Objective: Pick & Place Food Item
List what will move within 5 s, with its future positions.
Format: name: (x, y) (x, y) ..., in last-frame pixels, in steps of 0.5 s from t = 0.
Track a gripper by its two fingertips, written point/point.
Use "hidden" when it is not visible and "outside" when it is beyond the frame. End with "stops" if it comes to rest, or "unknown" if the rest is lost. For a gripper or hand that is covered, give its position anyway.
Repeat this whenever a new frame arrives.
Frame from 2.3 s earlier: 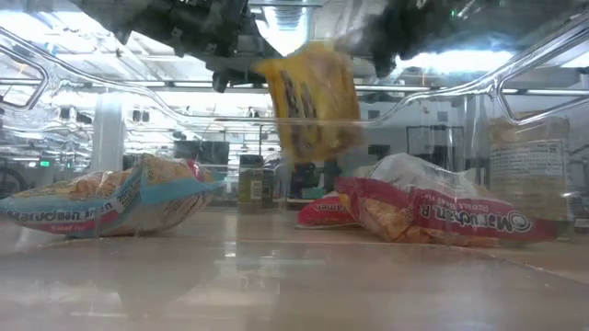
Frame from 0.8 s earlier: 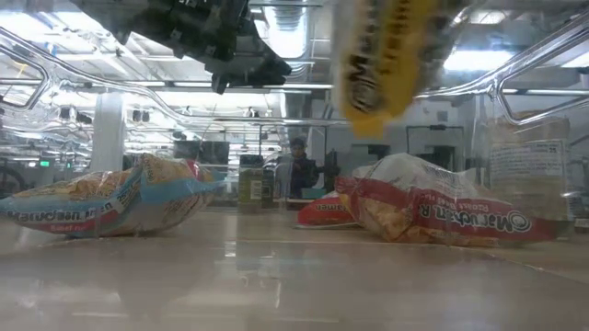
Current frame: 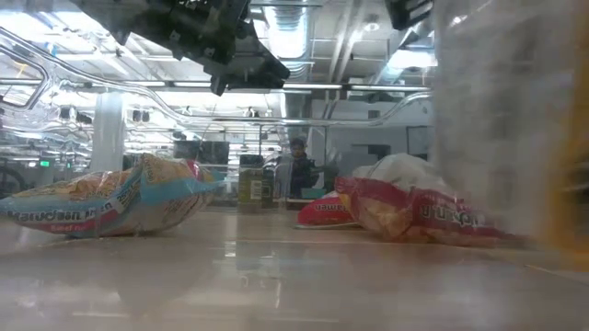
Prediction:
yellow ramen packet: (534, 97) (529, 127) (535, 126) (532, 130) stops
robot's left gripper: (282, 82)/(287, 74) (281, 83)/(286, 75) (281, 83)/(286, 75) (281, 83)/(286, 75) (281, 83)/(286, 75) (281, 83)/(286, 75) (277, 93)/(282, 86) (273, 100)/(278, 94) (273, 100)/(278, 94) (272, 103)/(276, 97) (246, 136)/(244, 131)
robot's right gripper: outside outside outside (447, 3)/(423, 25) outside (380, 40)/(379, 41) (367, 70)/(367, 70) (372, 55)/(372, 55) (382, 69)/(382, 69) (385, 72)/(385, 72) (386, 72)/(386, 72)

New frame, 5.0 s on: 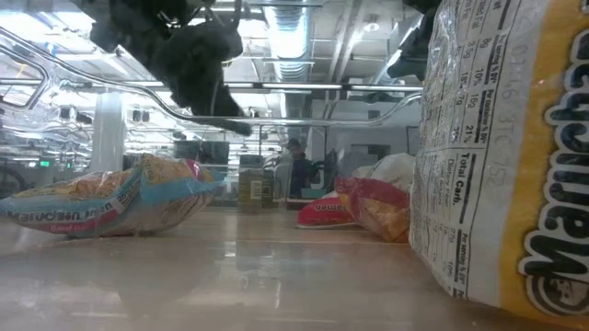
blue-edged beef ramen packet: (118, 199) (118, 199) (118, 199) (118, 199) (118, 199) (118, 199) (115, 199) (109, 200) (103, 200) (93, 201) (90, 201)
robot's left gripper: (249, 133)/(248, 128) (226, 146)/(219, 138) (222, 157)/(213, 149) (227, 140)/(216, 131) (241, 128)/(231, 118) (260, 144)/(249, 135) (238, 161)/(224, 154) (236, 177)/(222, 175) (221, 188)/(201, 185) (209, 189)/(193, 181) (200, 190)/(186, 181)

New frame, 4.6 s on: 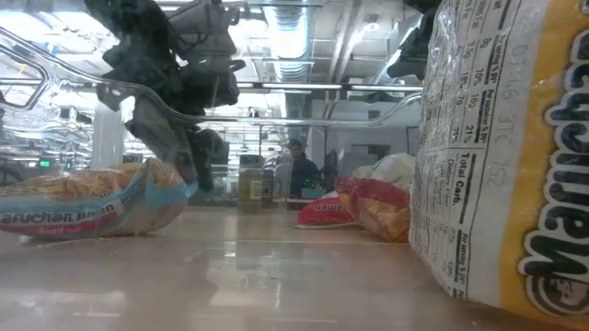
blue-edged beef ramen packet: (92, 201) (89, 201) (89, 201) (89, 201) (90, 201) (91, 201) (109, 199) (170, 182) (280, 118) (289, 117) (298, 116)
robot's left gripper: (208, 189)/(193, 181) (199, 190)/(186, 181) (192, 187)/(178, 175) (185, 190)/(171, 178) (178, 194)/(164, 183) (173, 190)/(169, 188) (178, 186)/(178, 186) (220, 144)/(220, 144) (264, 60)/(264, 60) (286, 50)/(286, 50) (298, 64)/(298, 64)
robot's right gripper: (386, 72)/(386, 72) (386, 72)/(386, 72) (386, 72)/(386, 72) (386, 72)/(386, 72) (386, 72)/(386, 72) (386, 72)/(386, 72) (386, 72)/(386, 72) (386, 72)/(386, 72) (385, 71)/(385, 71) (372, 52)/(372, 52) (364, 40)/(364, 40)

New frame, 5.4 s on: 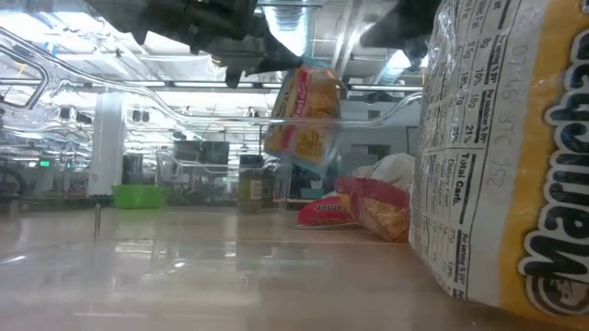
blue-edged beef ramen packet: (306, 116) (306, 115) (307, 114) (308, 114) (309, 112) (310, 106) (312, 96) (307, 100) (308, 102) (309, 104) (317, 83)
robot's left gripper: (298, 62)/(298, 62) (300, 56)/(300, 56) (299, 59)/(299, 59) (299, 59)/(299, 59) (300, 56)/(300, 56) (300, 53)/(300, 53) (302, 44)/(302, 44) (302, 44)/(302, 44) (302, 46)/(302, 46) (301, 49)/(301, 49) (300, 48)/(302, 44)
robot's right gripper: (357, 43)/(357, 43) (340, 68)/(340, 68) (343, 52)/(343, 55) (343, 40)/(344, 60) (340, 43)/(341, 62) (343, 40)/(343, 58) (343, 40)/(343, 57) (332, 58)/(333, 74) (330, 61)/(331, 70) (330, 65)/(330, 66) (333, 71)/(334, 71)

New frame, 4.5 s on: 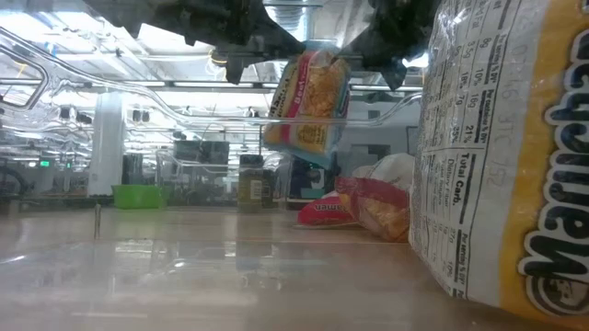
blue-edged beef ramen packet: (309, 104) (317, 81) (325, 58) (329, 29) hidden hidden hidden (283, 24) (323, 80) (335, 97) (339, 110)
robot's left gripper: (301, 49)/(301, 49) (300, 48)/(302, 43) (282, 39)/(284, 30) (280, 41)/(282, 32) (280, 41)/(282, 33) (280, 41)/(282, 32) (279, 43)/(281, 35) (278, 48)/(279, 39) (276, 46)/(276, 35) (258, 30)/(249, 14) (258, 30)/(249, 14)
robot's right gripper: (330, 65)/(330, 66) (333, 71)/(333, 71) (342, 53)/(342, 53) outside outside outside outside outside (350, 14)/(350, 14) (364, 34)/(364, 34) (378, 24)/(372, 29)

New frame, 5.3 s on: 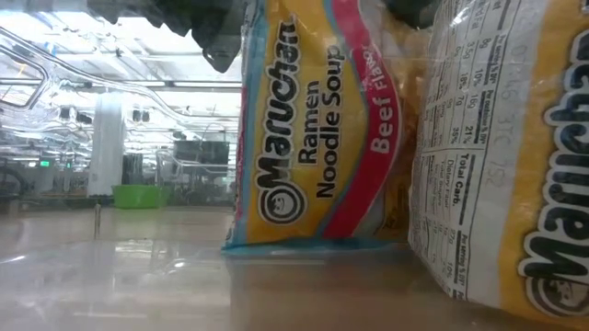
robot's left gripper: (258, 30)/(249, 14) (258, 29)/(250, 13) (260, 37)/(253, 22) (256, 74)/(254, 65) (234, 76)/(232, 67) (211, 111)/(212, 107) (216, 107)/(217, 104) (219, 105)/(220, 101) (220, 103)/(222, 100) stops
robot's right gripper: (387, 21)/(368, 37) outside (367, 1)/(355, 13) (354, 49)/(353, 50) (355, 81)/(355, 81) (352, 92)/(352, 92) (411, 81)/(411, 81) (492, 101)/(493, 101) (535, 98)/(535, 98) (568, 93)/(567, 93) (543, 93)/(543, 93)

